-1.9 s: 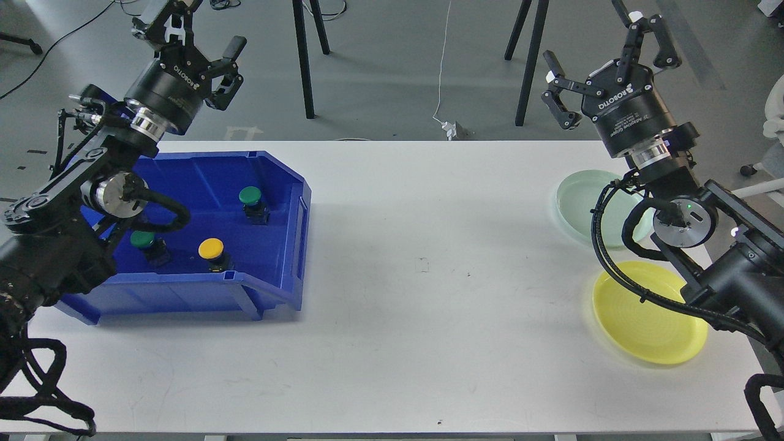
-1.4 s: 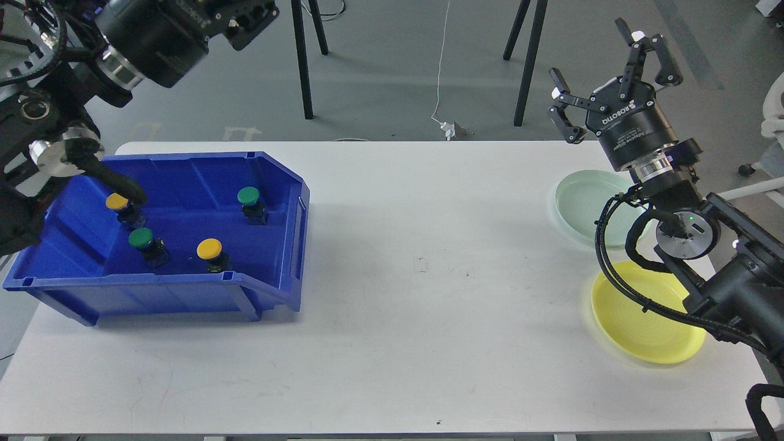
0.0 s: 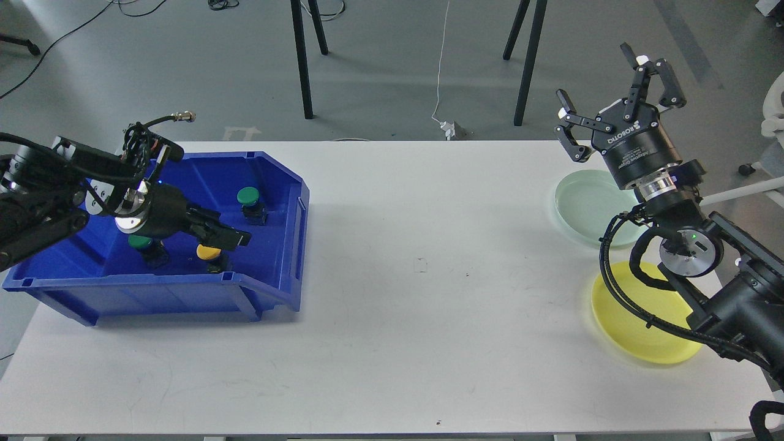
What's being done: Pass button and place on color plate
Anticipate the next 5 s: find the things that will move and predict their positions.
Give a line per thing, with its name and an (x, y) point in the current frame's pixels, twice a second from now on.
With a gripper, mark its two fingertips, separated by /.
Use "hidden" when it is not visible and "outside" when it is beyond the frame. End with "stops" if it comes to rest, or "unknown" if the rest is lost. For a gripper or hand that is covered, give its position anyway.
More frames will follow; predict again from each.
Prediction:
yellow push button: (214, 256) (214, 256) (214, 256) (214, 256) (214, 256) (214, 254) (227, 194) (329, 124) (446, 100) (465, 138) (453, 146)
robot's left gripper: (244, 239)/(213, 222) (233, 247)/(201, 231) (227, 252)/(195, 237) (221, 253)/(195, 242) (221, 248)/(206, 241) (219, 244)/(211, 241) (217, 193)/(208, 189) (291, 62)/(283, 60) (444, 88)/(439, 95) (454, 118)/(449, 126) (439, 130)/(435, 138)
robot's right gripper: (623, 47)/(563, 88) (623, 50)/(563, 91) (625, 51)/(565, 92) (627, 52)/(567, 93) (628, 57)/(569, 96) (629, 59)/(569, 99) (638, 49)/(576, 88) (690, 32)/(620, 69) (661, 57)/(600, 101) (510, 98)/(468, 143) (490, 112)/(453, 159)

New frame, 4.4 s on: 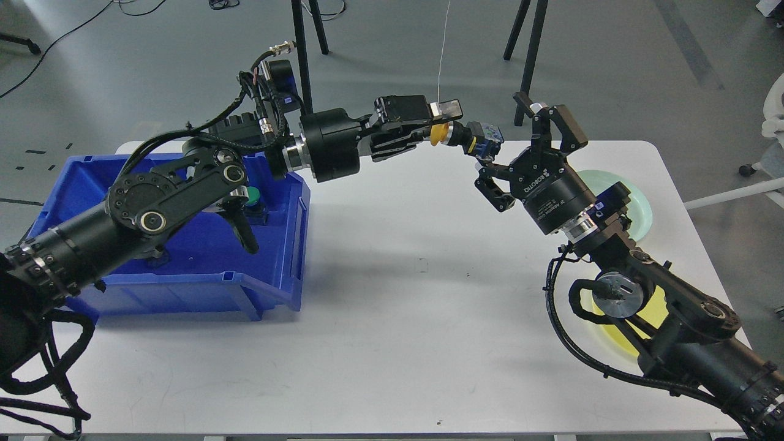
yellow push button: (467, 137) (455, 145) (449, 145) (447, 145) (447, 145) (446, 145) (445, 146) (445, 149) (466, 148) (539, 145) (640, 230)
robot's left gripper: (454, 118)/(449, 126) (440, 130)/(436, 138) (435, 127)/(431, 135) (435, 127)/(431, 135) (434, 127)/(430, 135) (434, 127)/(430, 135) (435, 127)/(430, 136) (435, 126)/(425, 145) (432, 122)/(420, 149) (427, 111)/(417, 141) (427, 111)/(417, 141)
robot's right gripper: (518, 95)/(476, 140) (489, 110)/(451, 157) (488, 120)/(454, 166) (474, 119)/(450, 154) (463, 129)/(443, 160) (448, 141)/(447, 143) (450, 137)/(450, 138) (449, 139)/(449, 139) (451, 142)/(451, 142) (539, 135)/(539, 135) (690, 222)/(690, 222)

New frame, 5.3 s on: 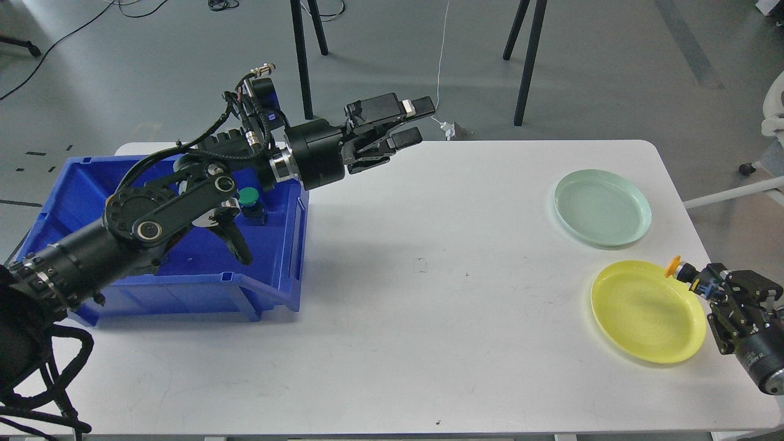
yellow push button: (696, 279) (679, 305) (655, 323) (643, 336) stops
green push button: (148, 247) (148, 247) (148, 247) (148, 247) (148, 247) (148, 247) (148, 247) (148, 247) (151, 240) (159, 220) (306, 75)
robot's left gripper: (428, 112)/(417, 142) (427, 112)/(417, 142) (430, 106)/(420, 138) (394, 38)/(399, 82) (254, 140)/(232, 146) (175, 206)/(140, 198) (156, 229)/(118, 222) (160, 242)/(124, 236) (153, 241)/(141, 239) (157, 216)/(149, 215) (285, 56)/(282, 61)
robot's right gripper: (709, 269)/(708, 269) (693, 294)/(692, 302) (693, 277)/(683, 316) (691, 177)/(657, 216) (667, 134)/(623, 173) (664, 142)/(622, 181) (663, 145)/(621, 184) (664, 148)/(622, 187) (664, 151)/(622, 189) (665, 151)/(622, 189) (661, 139)/(618, 179)

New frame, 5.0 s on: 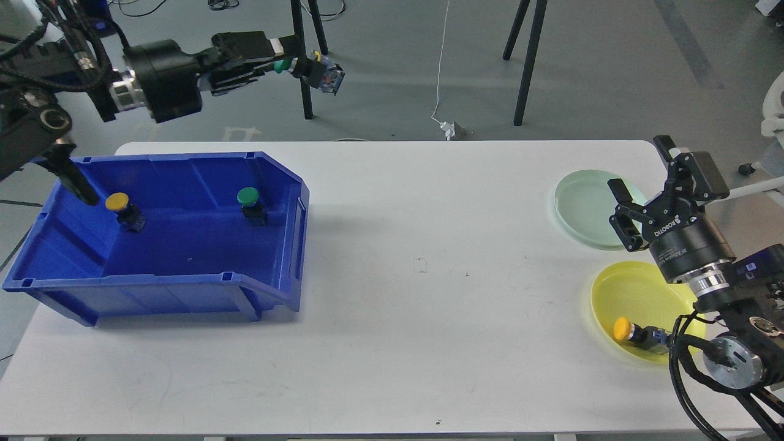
green push button: (310, 71) (415, 142) (416, 147) (417, 151) (416, 151) (417, 153) (418, 154) (564, 114) (633, 172) (634, 191) (620, 194)
robot's left gripper: (294, 57)/(291, 61) (398, 132)/(398, 140) (401, 136)/(400, 145) (402, 140)/(401, 149) (402, 139)/(401, 148) (401, 140)/(400, 149) (395, 128)/(392, 164) stops
robot's right gripper: (659, 138)/(616, 178) (549, 114)/(526, 156) (469, 119)/(438, 167) (457, 130)/(429, 178) (426, 134)/(410, 161) (418, 145)/(416, 149) (419, 148)/(419, 148) (565, 107)/(565, 108) (660, 184)/(660, 184) (639, 185)/(638, 193) (635, 176)/(632, 208)

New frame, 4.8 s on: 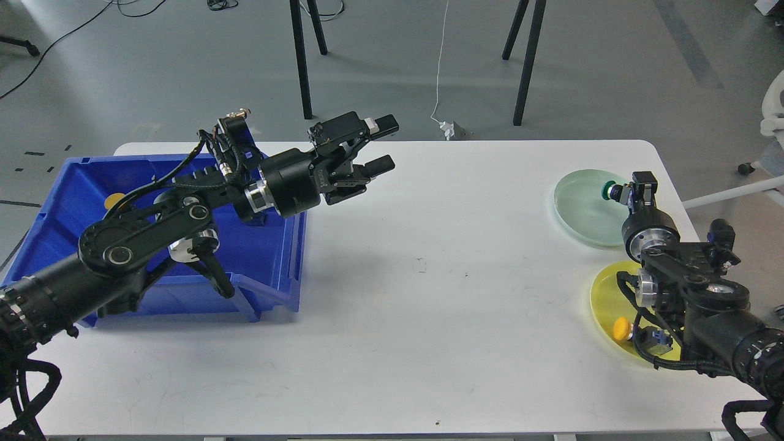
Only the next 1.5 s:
green push button: (626, 194) (607, 196) (587, 198) (577, 200)
robot's left gripper: (393, 130)/(390, 168) (393, 130)/(391, 168) (273, 4)/(302, 59) unknown
robot's right gripper: (635, 180)/(632, 204) (636, 169)/(631, 210) (624, 82)/(593, 126) unknown

